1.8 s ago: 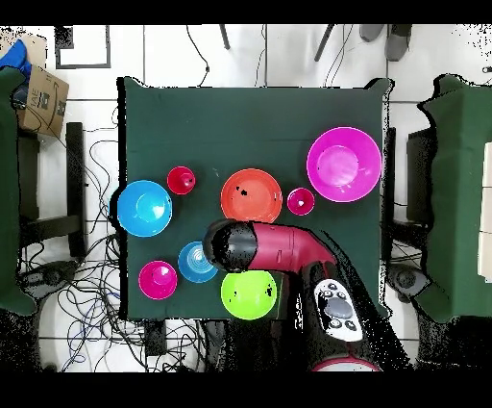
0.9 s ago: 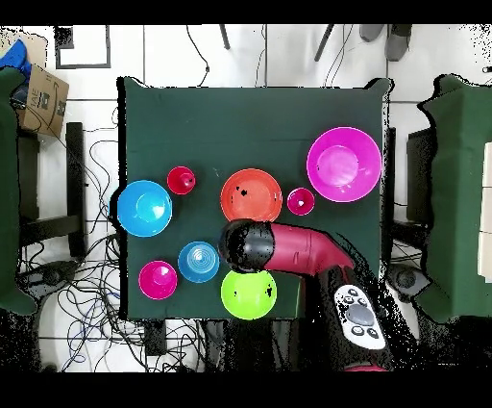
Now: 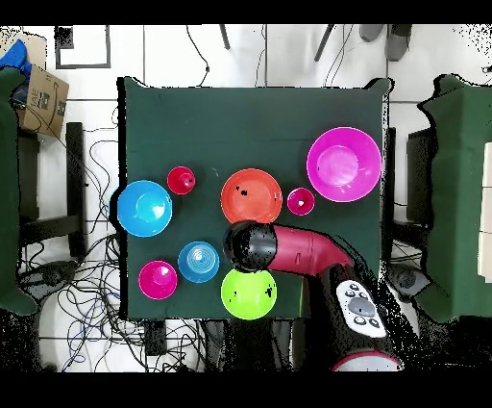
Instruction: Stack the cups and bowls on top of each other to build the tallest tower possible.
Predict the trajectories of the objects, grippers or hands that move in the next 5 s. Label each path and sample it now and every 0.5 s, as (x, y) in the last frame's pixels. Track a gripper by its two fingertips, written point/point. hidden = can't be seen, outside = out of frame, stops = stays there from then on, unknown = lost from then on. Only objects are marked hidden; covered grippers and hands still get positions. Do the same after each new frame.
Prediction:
gripper: (242, 239)/(257, 238) (239, 235)/(254, 235) (237, 232)/(252, 232) (237, 232)/(252, 232) (241, 228)/(256, 228) (253, 233)/(267, 233) (255, 242)/(269, 243) (256, 244)/(270, 245) (256, 244)/(270, 245) (257, 244)/(271, 245) (259, 238)/(273, 240)

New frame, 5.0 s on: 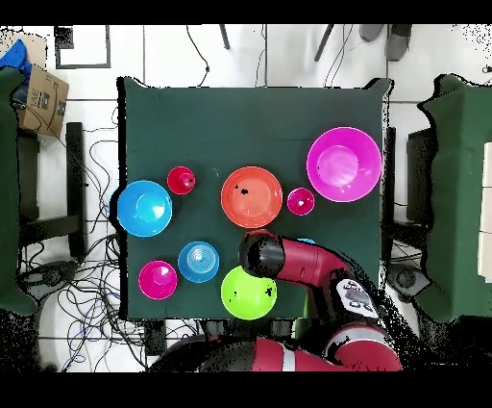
gripper: (259, 238)/(273, 240) (262, 231)/(276, 233) (261, 230)/(275, 233) (259, 232)/(273, 235) (255, 238)/(270, 241) (256, 240)/(271, 244) (267, 247)/(282, 252) (283, 249)/(297, 255) (292, 248)/(305, 255) (297, 241)/(311, 248) (302, 237)/(315, 245)

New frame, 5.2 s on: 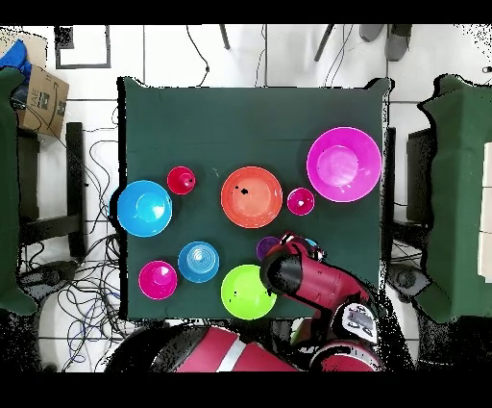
light blue cup: (304, 256) (304, 256) (304, 256) (304, 256) (304, 256) (304, 256) (304, 256) (304, 256) (304, 256) (313, 254) (317, 253)
gripper: (303, 238)/(315, 245) (302, 239)/(314, 247) (299, 238)/(312, 247) (302, 233)/(314, 242) (298, 232)/(310, 241) (294, 233)/(306, 242) (291, 237)/(302, 246) (290, 239)/(301, 248) (290, 240)/(301, 248) (296, 240)/(303, 245) (302, 243)/(303, 244)

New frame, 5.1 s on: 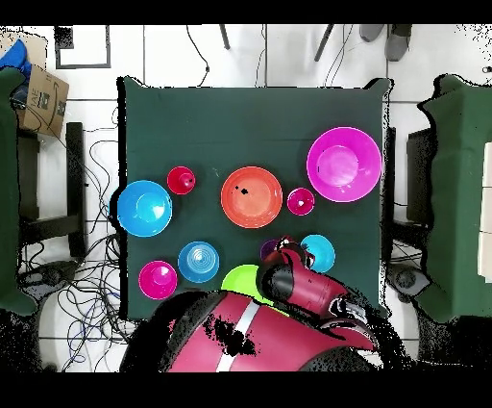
light blue cup: (317, 253) (316, 253) (304, 261) (303, 264) (307, 260) (308, 249) (307, 239) (309, 234) (312, 231) (309, 230) (303, 218)
gripper: (302, 243)/(303, 244) (301, 245)/(302, 245) (293, 250)/(293, 250) (291, 253)/(291, 253) (295, 250)/(295, 250) (296, 235)/(296, 235) (296, 225)/(296, 225) (301, 218)/(301, 218) (303, 217)/(303, 217) (300, 216)/(300, 216) (295, 201)/(295, 201)

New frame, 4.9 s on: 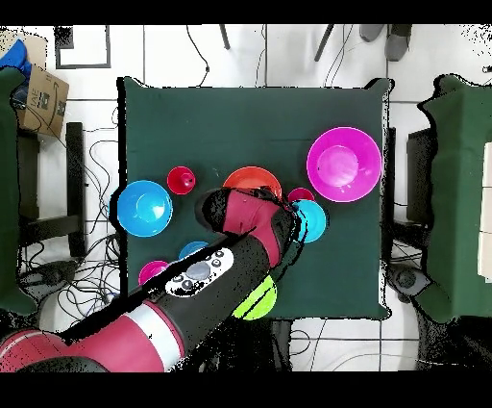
light blue cup: (304, 221) (296, 210) (286, 200) (278, 187) (277, 170) (273, 169) (269, 171) (263, 170) (265, 162) (269, 158) (271, 155)
orange bowl: (251, 197) (251, 197) (251, 197) (254, 197) (260, 196) (264, 188) (264, 189) (258, 203) stops
gripper: (296, 205)/(296, 205) (288, 193)/(288, 193) (279, 183)/(279, 183) (270, 170)/(270, 170) (268, 157)/(268, 157) (266, 154)/(266, 154) (263, 155)/(263, 155) (259, 152)/(259, 152) (260, 141)/(260, 141) (266, 138)/(266, 138) (264, 135)/(264, 135)

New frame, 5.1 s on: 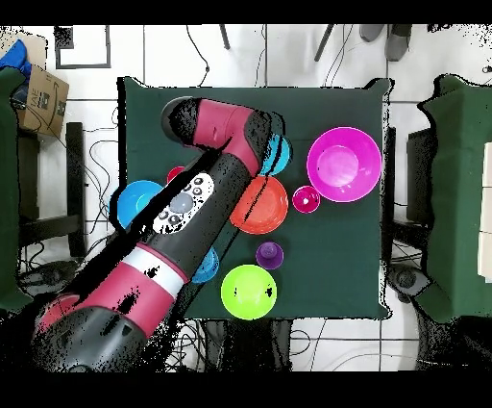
light blue cup: (271, 155) (268, 149) (268, 144) (267, 142) (266, 142) (265, 140) (258, 137) stops
gripper: (264, 135)/(264, 135) (262, 131)/(262, 131) (264, 127)/(264, 127) (263, 125)/(263, 125) (262, 124)/(262, 124) (262, 122)/(263, 124) (258, 116)/(265, 128) (256, 115)/(264, 127) (242, 111)/(249, 124) (270, 120)/(280, 132) (284, 152)/(296, 162)

